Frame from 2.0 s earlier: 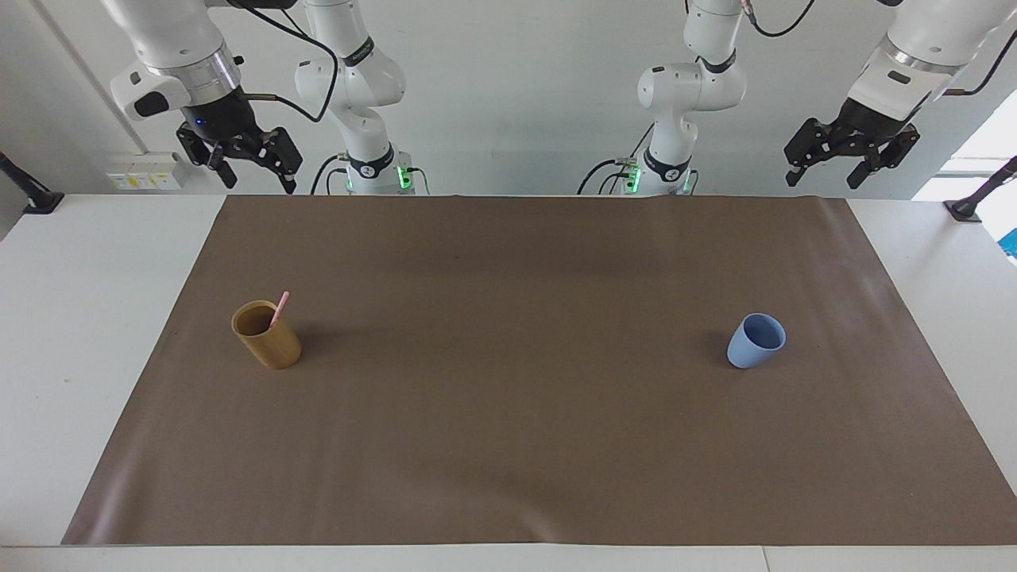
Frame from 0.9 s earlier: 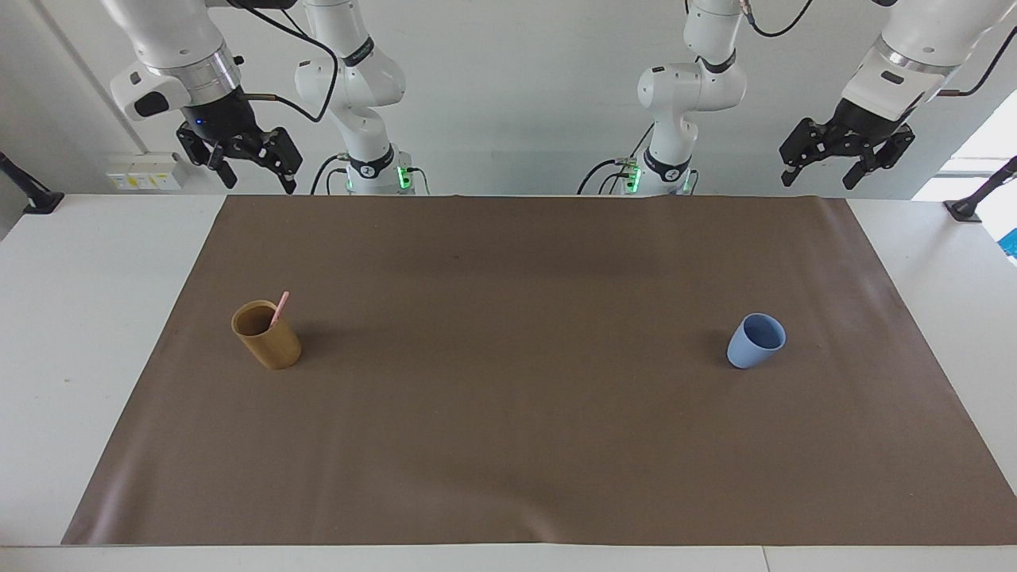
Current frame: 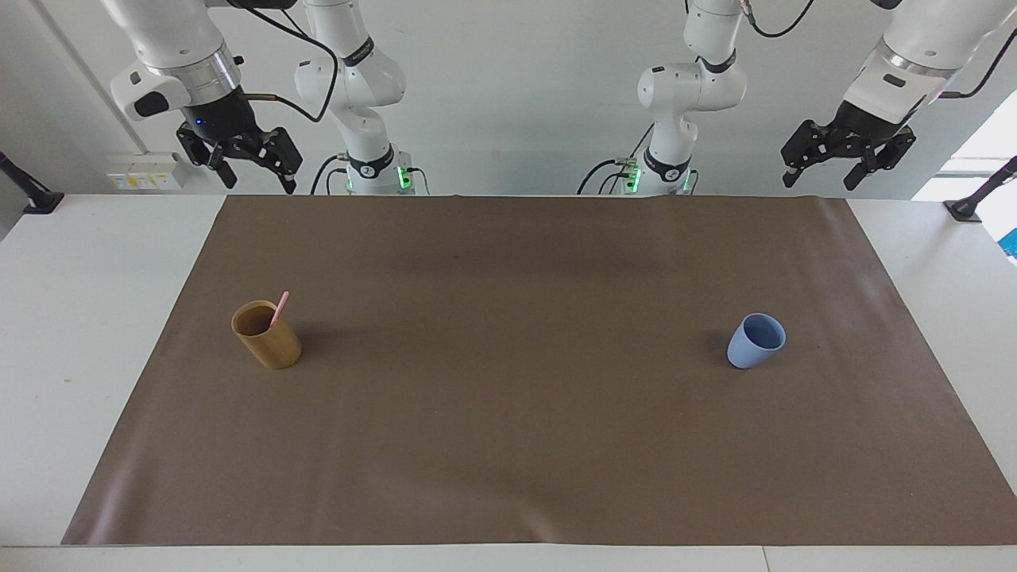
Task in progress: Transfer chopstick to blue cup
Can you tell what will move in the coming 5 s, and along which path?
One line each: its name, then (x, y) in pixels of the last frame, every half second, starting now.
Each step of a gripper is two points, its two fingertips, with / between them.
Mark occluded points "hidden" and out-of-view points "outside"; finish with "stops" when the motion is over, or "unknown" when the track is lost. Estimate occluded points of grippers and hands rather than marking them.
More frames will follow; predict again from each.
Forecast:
blue cup: (756, 340) (756, 340) (756, 340) (756, 340) (756, 340) (756, 340) (756, 340) (756, 340) (751, 335) (739, 324) (667, 312)
robot's left gripper: (790, 183)/(848, 185) (790, 184)/(847, 186) (789, 183)/(847, 185) (787, 183)/(844, 185) (788, 185)/(846, 187) (781, 230)/(837, 231) (776, 293)/(825, 292) (755, 328)/(800, 326) (771, 341)/(793, 339) (775, 330)/(777, 330) (684, 311)/(686, 311)

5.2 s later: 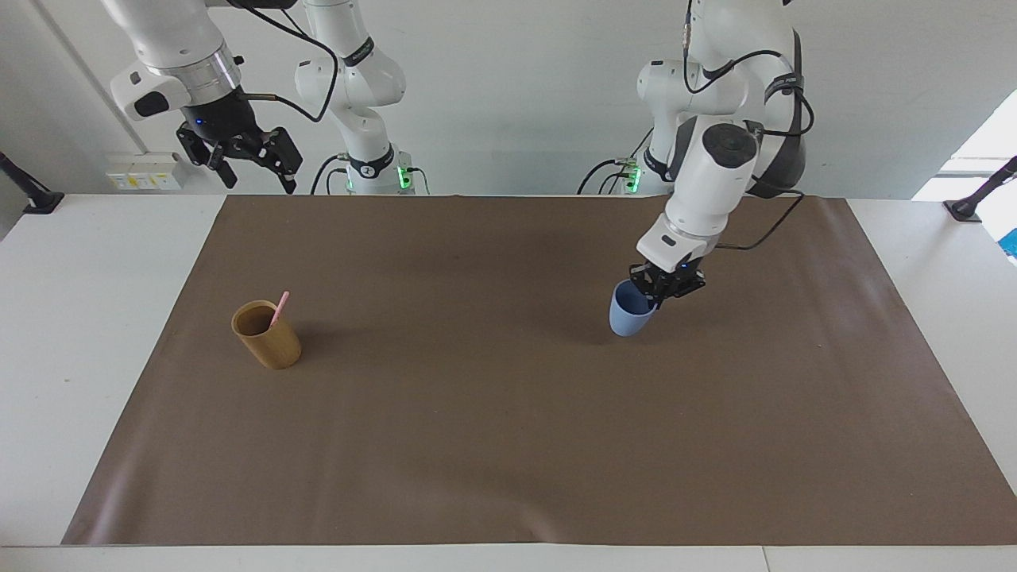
blue cup: (632, 308) (539, 291) (515, 289) stops
robot's left gripper: (648, 307)/(650, 307) (555, 289)/(557, 289) (527, 284)/(529, 284) (519, 286)/(534, 288) (535, 263)/(580, 267) (655, 245)/(706, 246) (744, 201)/(800, 203) (771, 195)/(828, 197) stops
robot's right gripper: (235, 185)/(290, 190) (235, 185)/(290, 190) (235, 185)/(290, 190) (235, 185)/(290, 190) (235, 185)/(290, 190) (235, 184)/(290, 189) (224, 206)/(285, 196) (242, 269)/(284, 234) (246, 296)/(279, 259) (273, 311)/(303, 274) (283, 308)/(302, 285)

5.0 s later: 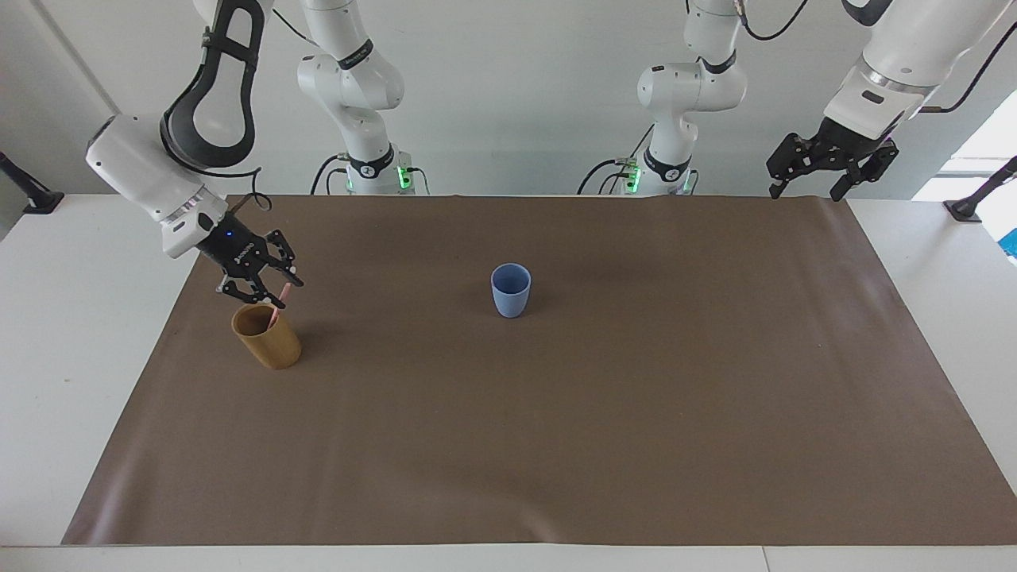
pink chopstick: (277, 311) (275, 301) (272, 303) (260, 290) (303, 270) (393, 259) (465, 270) (485, 282) (491, 287) (502, 287) (508, 291)
tan wooden cup: (267, 335) (272, 312) (261, 328) (259, 325) stops
robot's right gripper: (284, 308)/(302, 286) (286, 301)/(290, 296) (282, 303)/(285, 298) (269, 292)/(273, 288) (299, 271)/(304, 267) (406, 263)/(412, 261) (474, 280)/(480, 279) (489, 292)/(495, 291) (491, 298)/(497, 297) (503, 287)/(509, 286) (491, 288)/(525, 283)

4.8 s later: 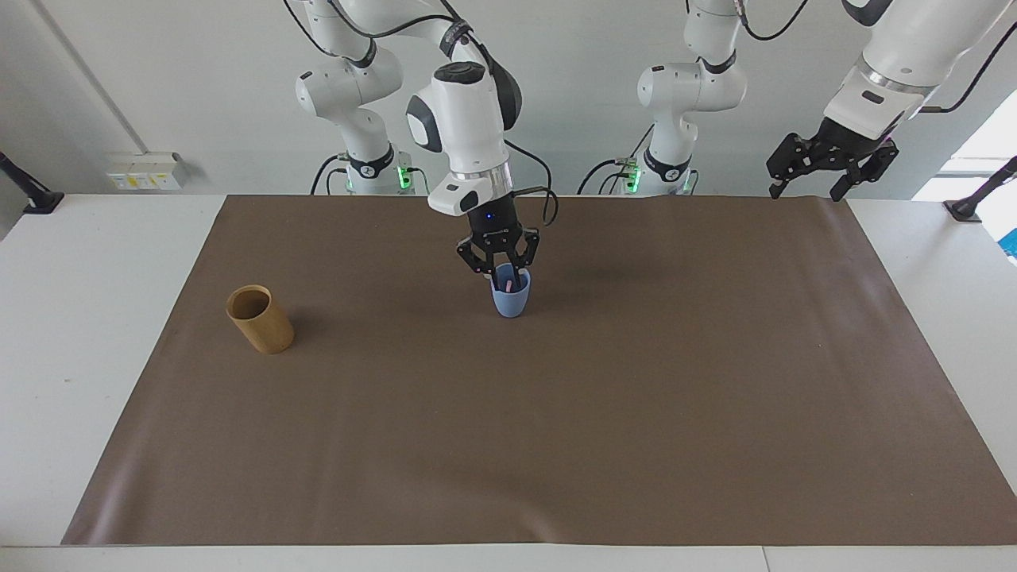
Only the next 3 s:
robot's right gripper: (499, 288)/(518, 286) (480, 285)/(530, 278) (410, 260)/(464, 259) (310, 219)/(367, 223) (245, 202)/(299, 209) (223, 192)/(277, 198) (222, 189)/(280, 192)

